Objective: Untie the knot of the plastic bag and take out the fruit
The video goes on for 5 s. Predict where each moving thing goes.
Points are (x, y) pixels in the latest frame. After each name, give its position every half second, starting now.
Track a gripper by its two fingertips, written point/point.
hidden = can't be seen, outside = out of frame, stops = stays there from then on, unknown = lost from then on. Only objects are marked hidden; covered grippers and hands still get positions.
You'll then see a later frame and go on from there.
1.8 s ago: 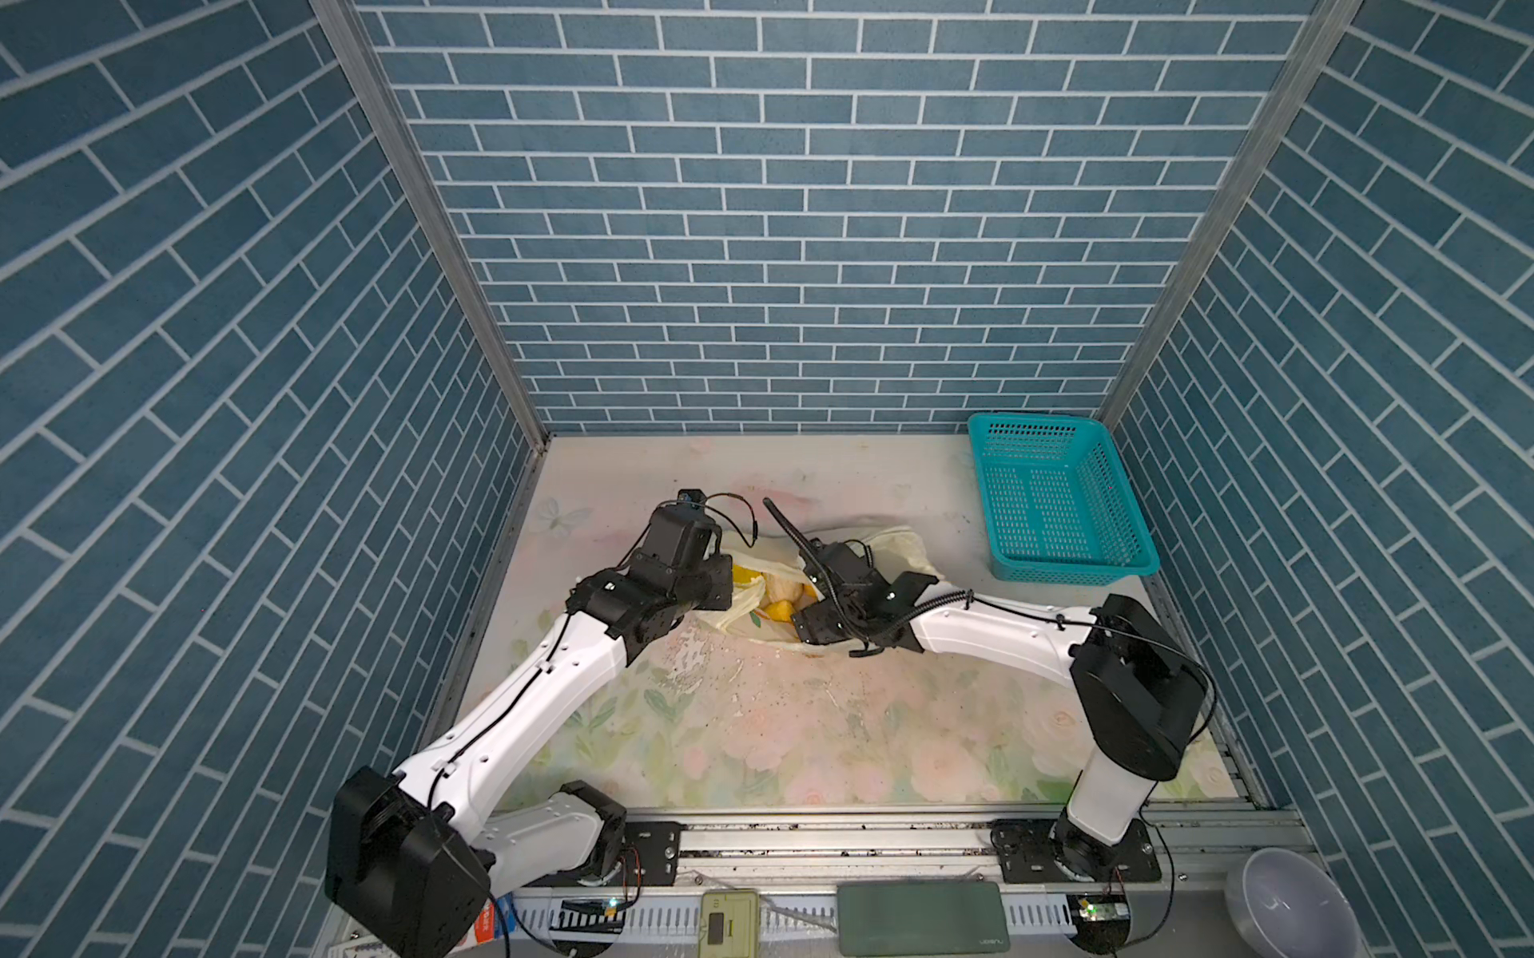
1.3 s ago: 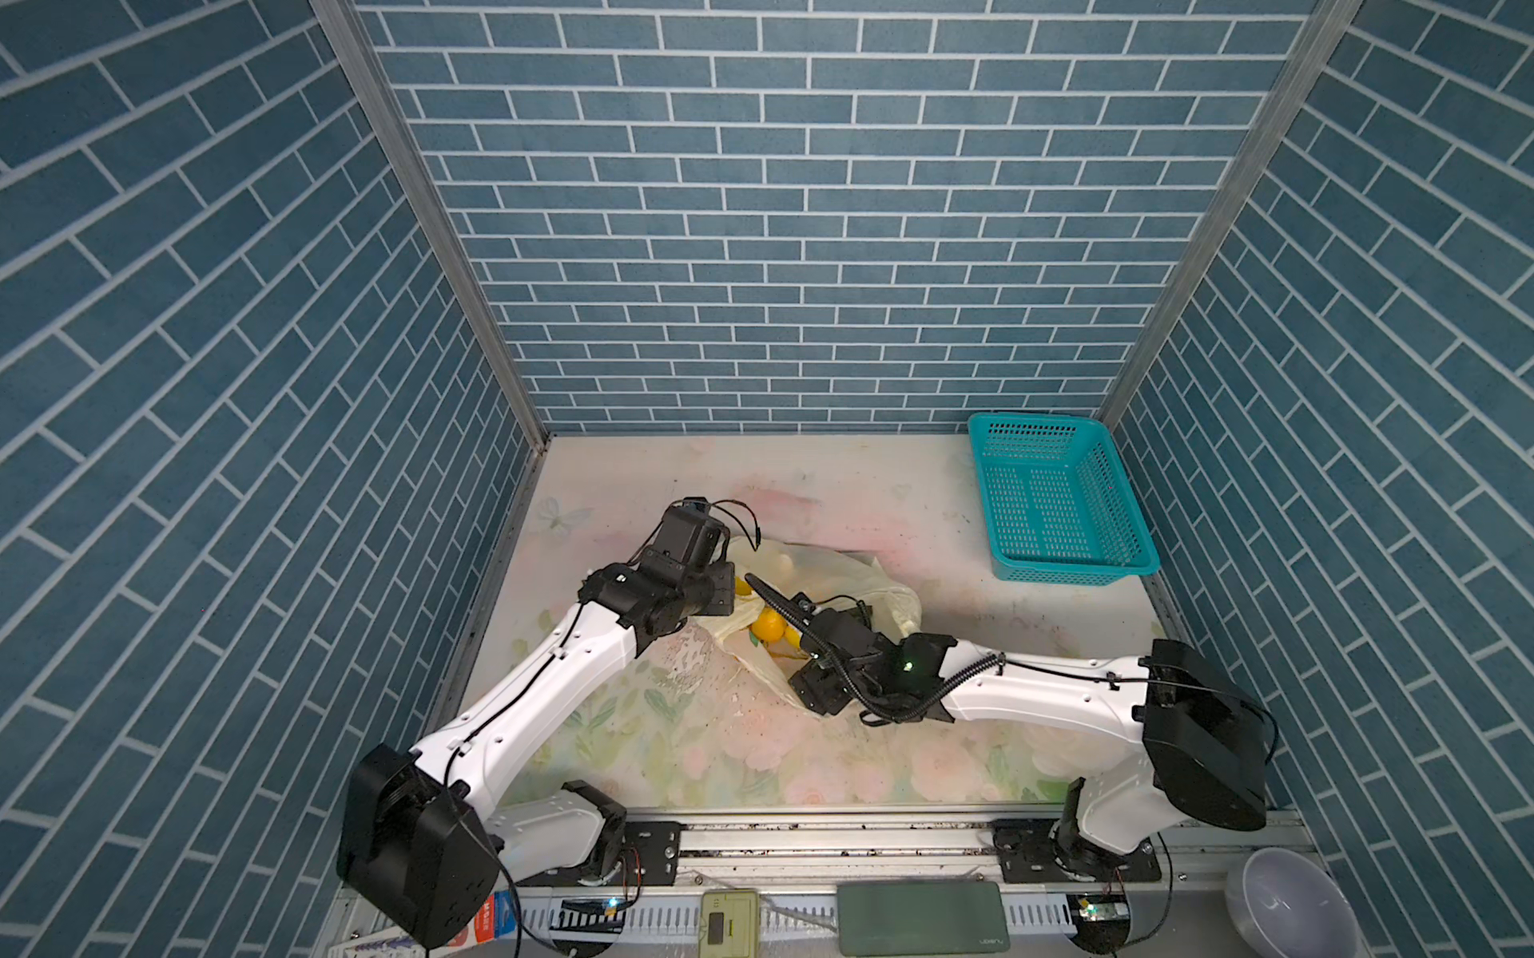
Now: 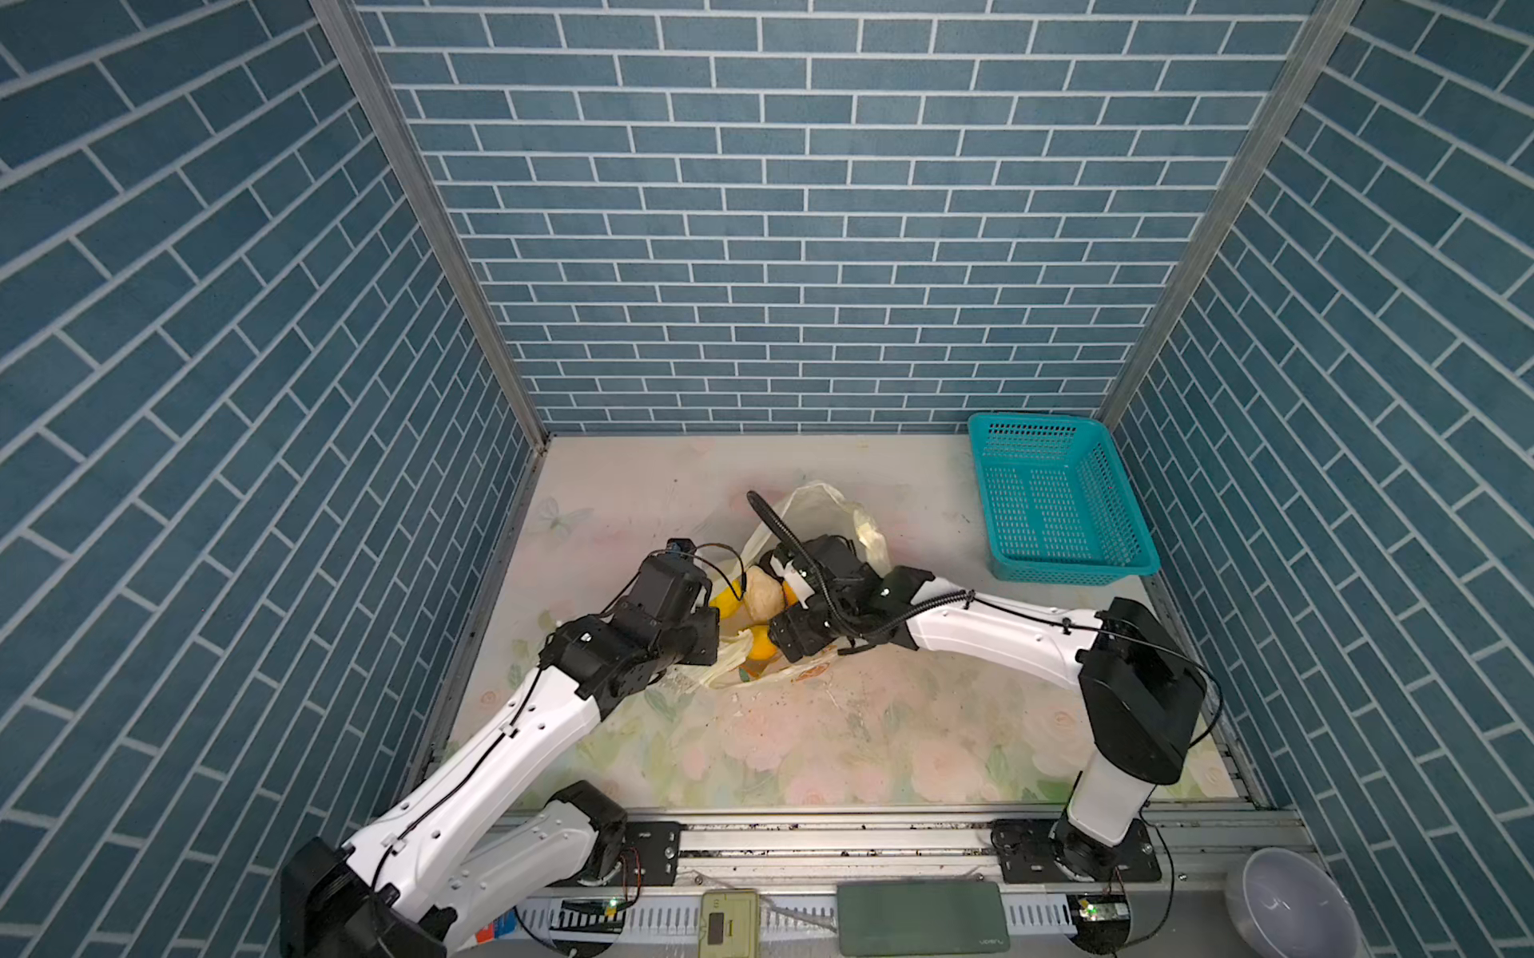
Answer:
pale yellow plastic bag: (791, 592) (798, 614) (803, 630) (806, 631) (811, 630) (813, 630) (813, 630) (811, 626) stops
robot's left gripper: (703, 625)/(705, 625) (695, 644)/(696, 645) (705, 633)/(706, 633) (721, 637)/(723, 637) (734, 641)/(735, 641) (740, 647)/(742, 647) (738, 647)/(740, 647) (734, 650)/(735, 650) (732, 647)/(733, 648) (742, 636)/(743, 636) (737, 635)/(739, 635)
robot's right gripper: (772, 635)/(813, 609) (810, 695)/(853, 668) (779, 638)/(830, 623) (794, 620)/(845, 629) (785, 607)/(828, 627) (784, 601)/(821, 625) (790, 609)/(827, 635) (799, 609)/(827, 630) (802, 613)/(822, 625) (792, 628)/(815, 633) (802, 613)/(827, 613)

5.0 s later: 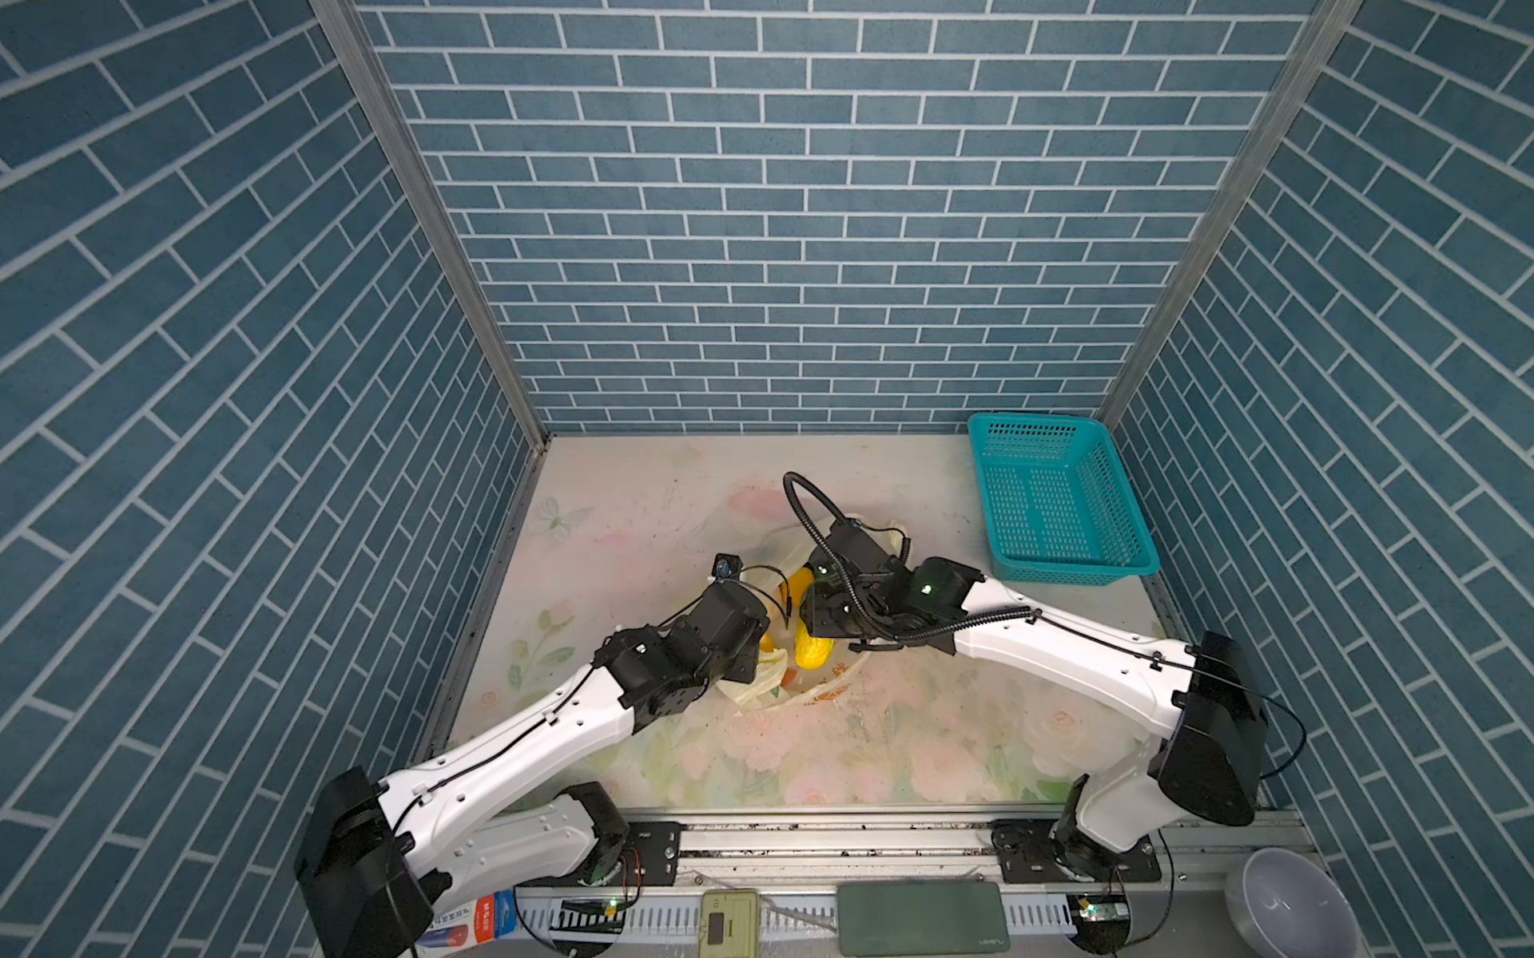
yellow-green mango: (815, 639) (849, 548) (953, 503) (1033, 489) (1027, 517) (1026, 525) (1026, 525) hidden (1026, 525) stops
robot's right gripper: (803, 611)/(828, 612) (837, 525)/(859, 531) (993, 443)/(1012, 457) (1027, 479)/(1043, 494) (1025, 493)/(1052, 515) (993, 468)/(1033, 492) (873, 495)/(923, 499) (794, 556)/(841, 546) (786, 630)/(827, 618) (774, 635)/(813, 631) (788, 578)/(824, 590)

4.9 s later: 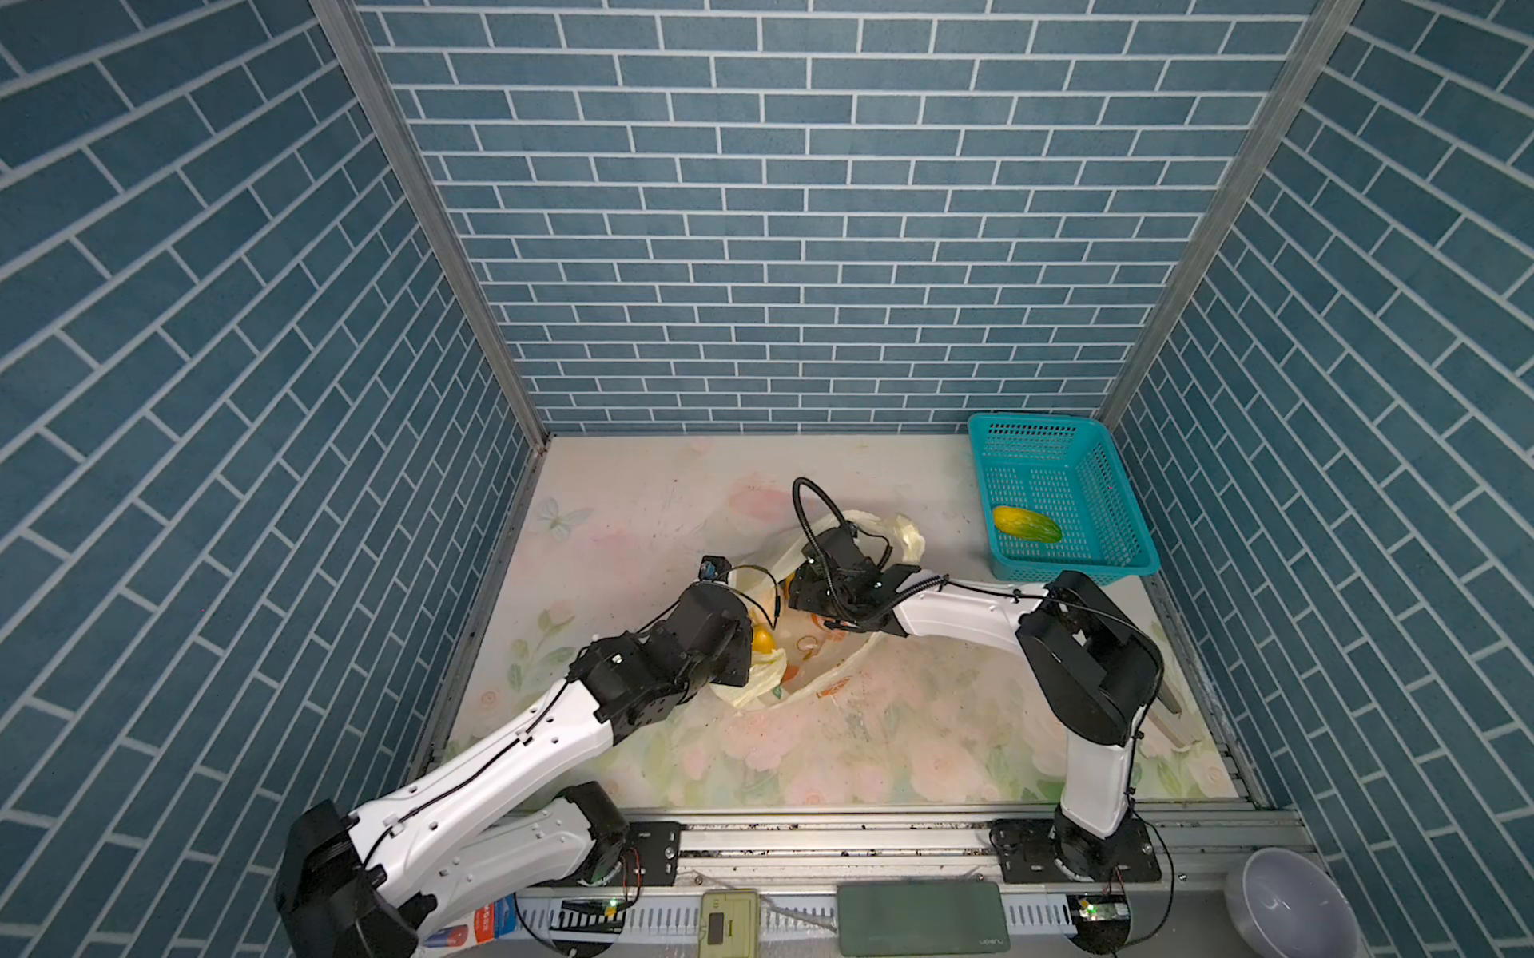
round orange fruit: (798, 587) hidden hidden hidden (858, 539) (968, 479) (1029, 503) (1034, 531) (1027, 547) (1060, 553) (1054, 551)
cream-colored fruit: (760, 601) (765, 604) (765, 604) (765, 605) (769, 612) (780, 622) (778, 631) stops
yellow-orange fruit: (760, 637) (767, 639) (767, 642) (767, 643) (770, 646) (777, 654) (773, 668) (764, 677) stops
robot's left gripper: (736, 638)/(738, 638) (743, 639)/(745, 639) (744, 643)/(746, 643) (743, 646)/(745, 646) (750, 650)/(751, 651) (767, 667)/(768, 668) (752, 688)/(753, 689) (728, 690)/(729, 690) (725, 682)/(727, 683) (722, 672)/(723, 672) (728, 663)/(729, 663)
robot's right gripper: (789, 588)/(826, 597) (782, 574)/(820, 588) (787, 572)/(813, 583) (791, 588)/(820, 594) (825, 524)/(854, 532) (979, 446)/(1004, 465) (1019, 491)/(1042, 511) (1027, 508)/(1056, 533) (1041, 492)/(1075, 520) (953, 451)/(992, 468) (798, 478)/(837, 479)

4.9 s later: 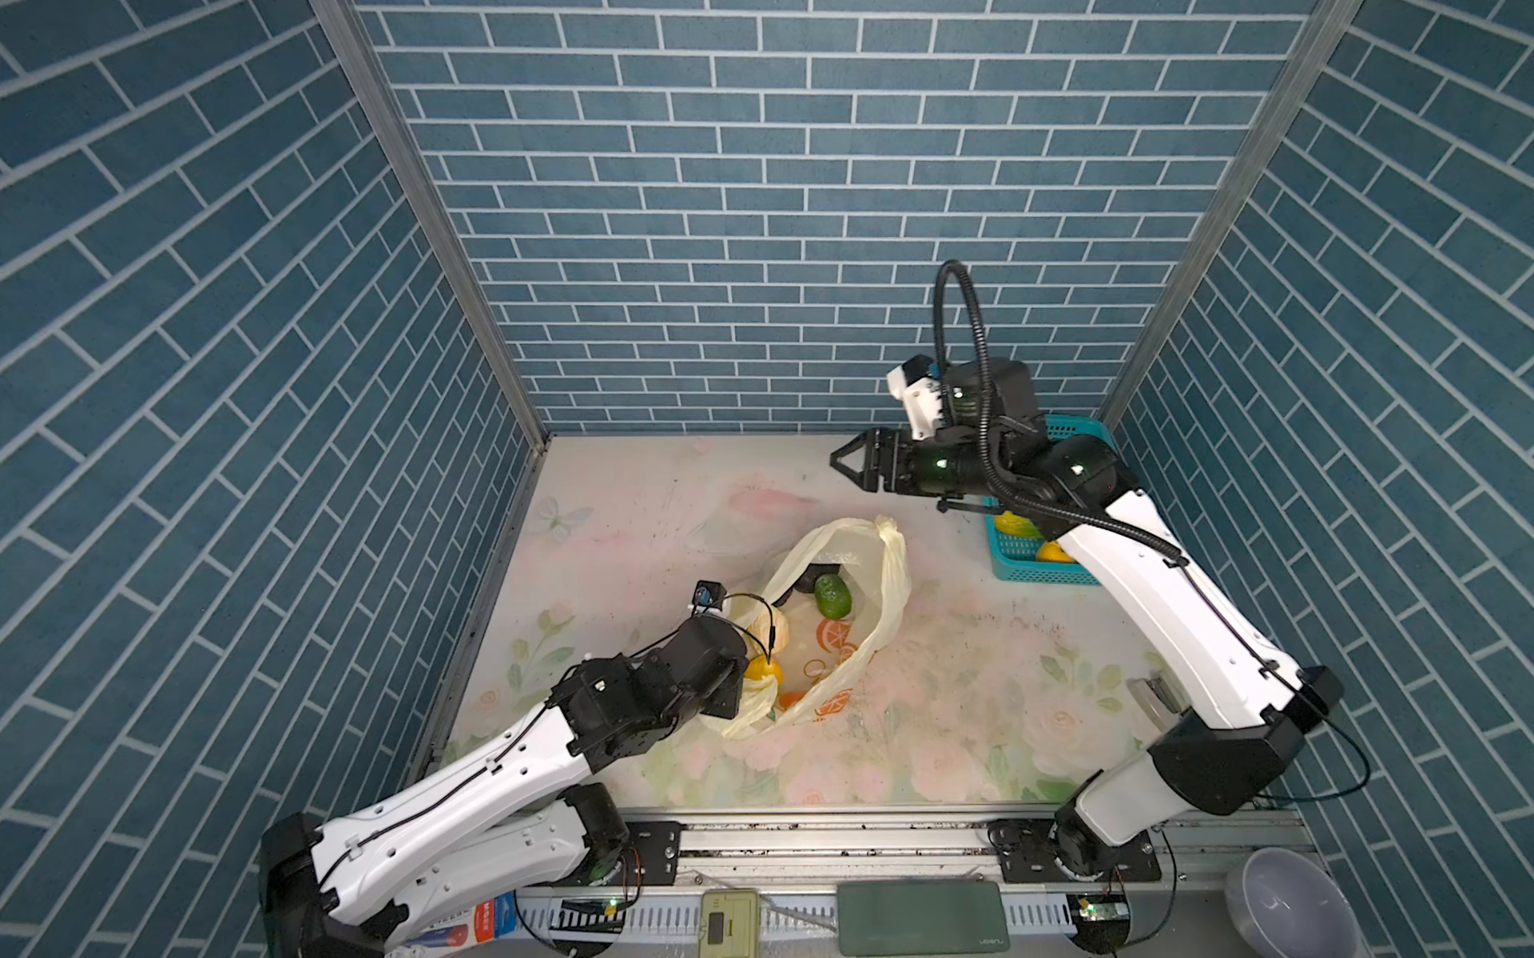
pale yellow plastic bag: (815, 625) (815, 625) (815, 623) (814, 623) (805, 623) (803, 625) (823, 625) (860, 625) stops
cream-colored fruit: (769, 630) (769, 630) (767, 630) (764, 627) (762, 623) hidden hidden hidden (852, 568) (885, 471) (996, 450)
green avocado: (832, 596) (832, 596) hidden (829, 592) hidden hidden hidden hidden hidden (875, 599) (875, 599)
yellow-orange fruit: (760, 671) (760, 671) (757, 666) (753, 653) (760, 663) (764, 667) (778, 667) (808, 663) stops
dark brown fruit: (817, 575) hidden hidden (801, 584) hidden hidden hidden (844, 577) stops
robot's left gripper: (727, 665)/(728, 666) (727, 660)/(729, 661) (726, 656)/(728, 656) (725, 648)/(727, 648) (739, 644)/(740, 644) (746, 657)/(747, 657) (760, 666)/(761, 666) (791, 645)/(793, 646) stops
robot's right gripper: (832, 461)/(870, 465) (772, 585)/(810, 575) (801, 664)/(832, 647) (790, 689)/(827, 667) (752, 637)/(796, 630) (748, 617)/(784, 617) (822, 616)/(854, 621) (850, 630)/(883, 634) (819, 594)/(852, 594) (857, 478)/(889, 485) (1012, 434)/(1040, 454)

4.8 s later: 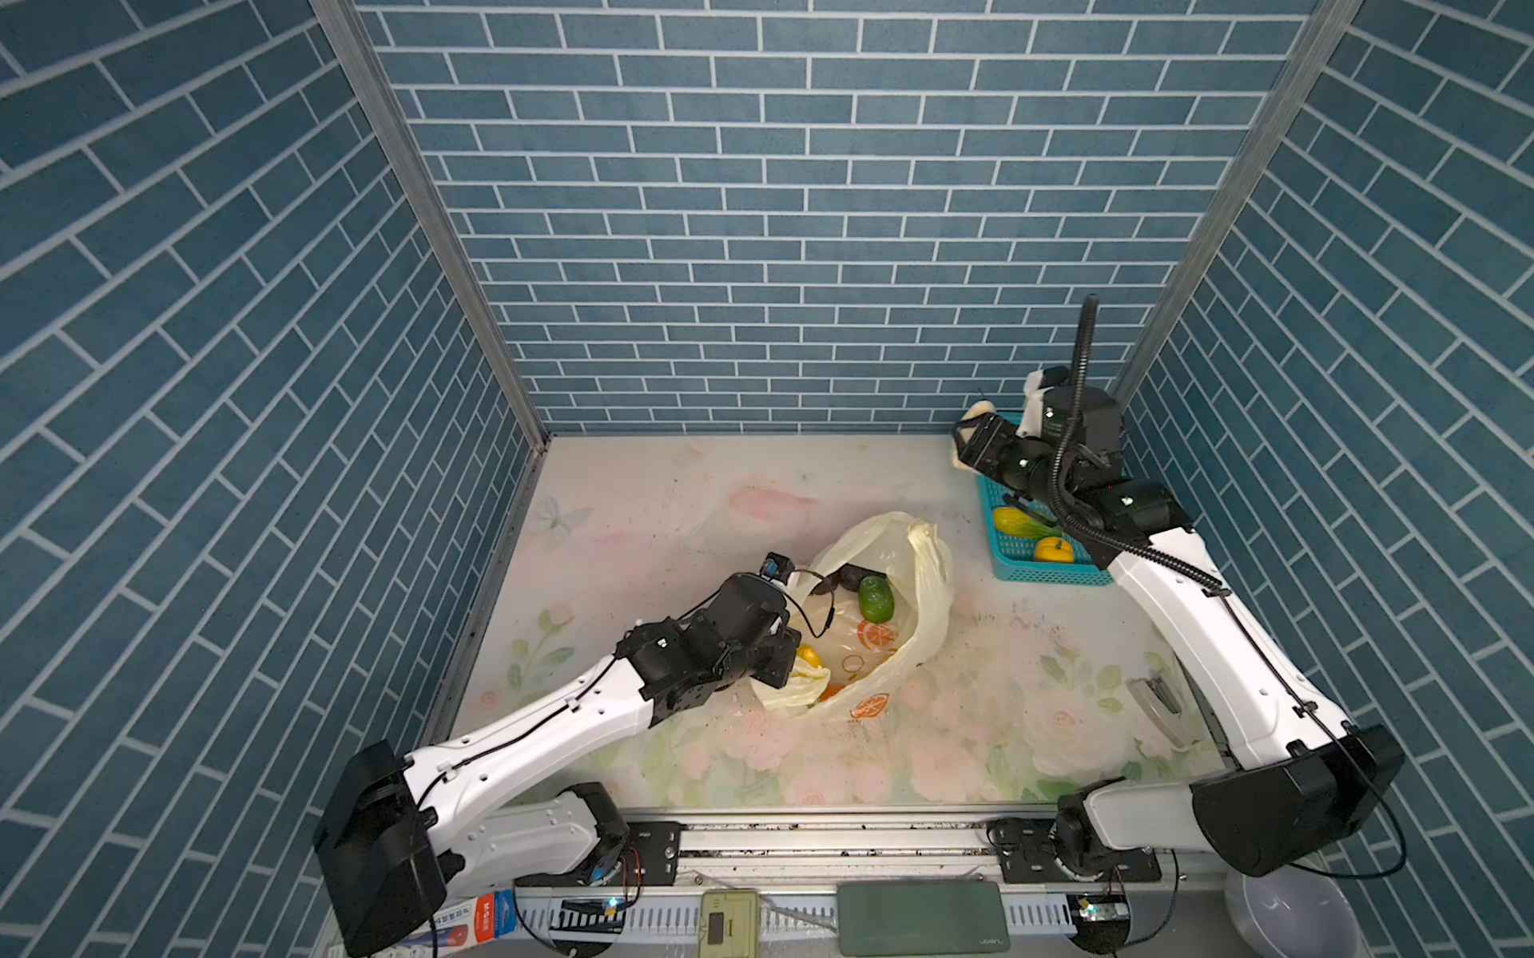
cream-colored fruit: (975, 429) (1026, 483) (1052, 521) (1057, 528) (1074, 527) hidden (1067, 520) stops
robot's right gripper: (956, 428)/(986, 444) (1040, 476)/(1066, 497) (1046, 494)/(1081, 520) (1046, 491)/(1083, 517) (957, 477)/(998, 492) (848, 487)/(890, 490) (819, 561)/(860, 559) (859, 652)/(900, 641) (862, 650)/(907, 647) (862, 589)/(906, 599) (867, 586)/(893, 594)

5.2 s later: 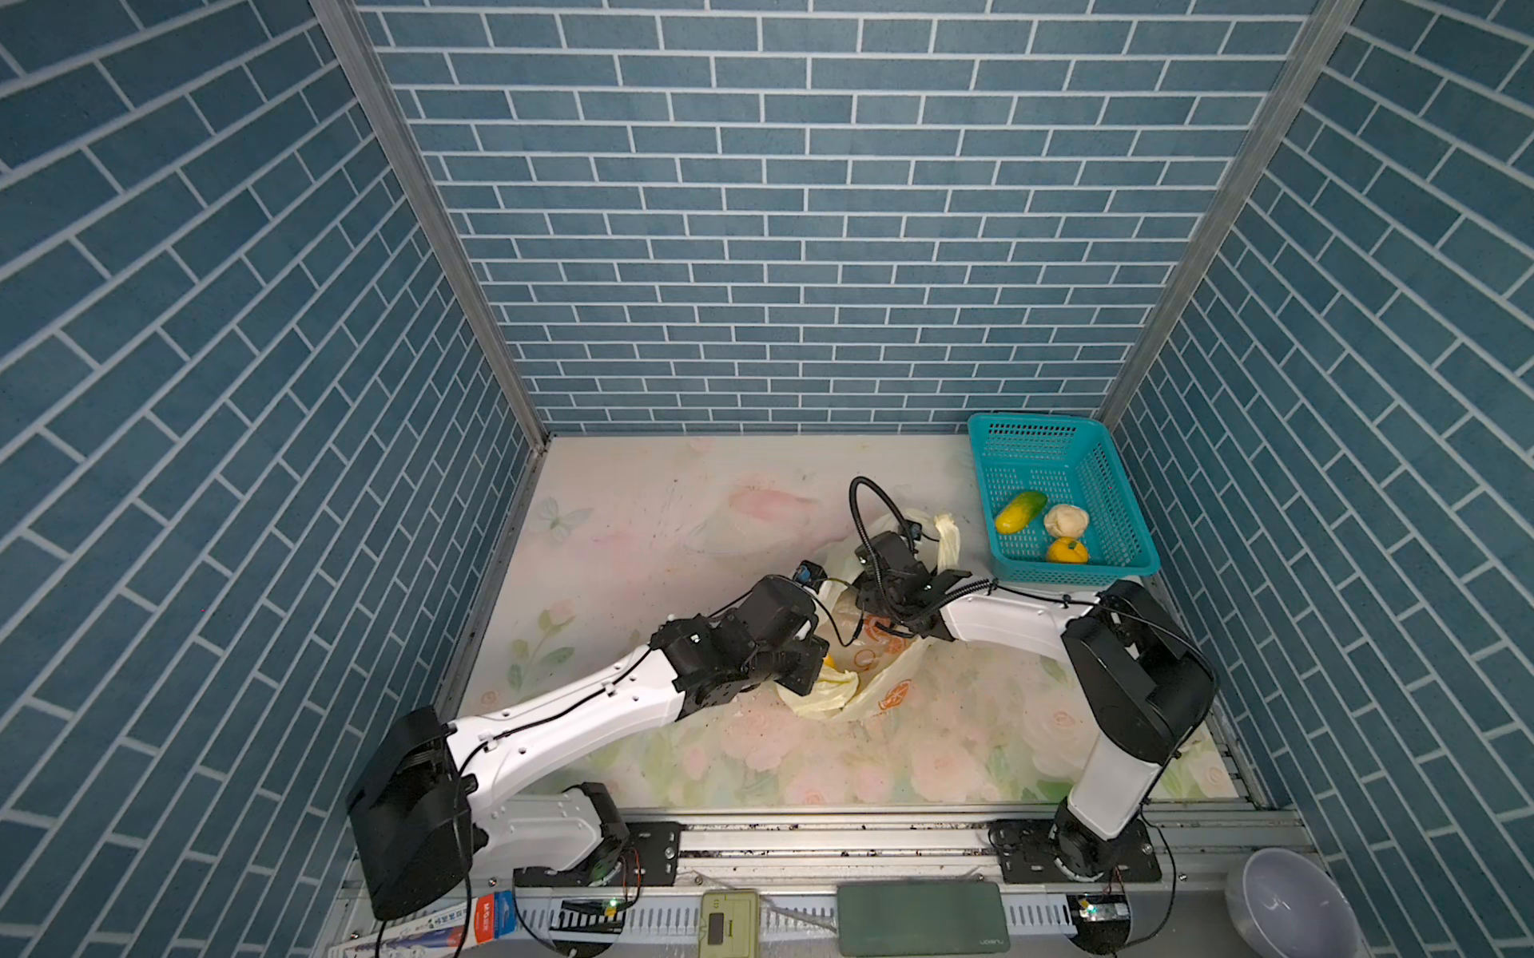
green avocado: (870, 589) (872, 594) (893, 529) (1008, 457) (1048, 477) (1032, 524) stops
robot's right gripper: (864, 585)/(890, 593) (852, 592)/(880, 598) (875, 528)/(905, 536) (997, 445)/(1023, 462) (1035, 469)/(1057, 487) (1028, 492)/(1059, 516) (1028, 491)/(1061, 516) (945, 463)/(983, 478) (834, 489)/(872, 493) (847, 597)/(885, 593) (873, 659)/(908, 653)

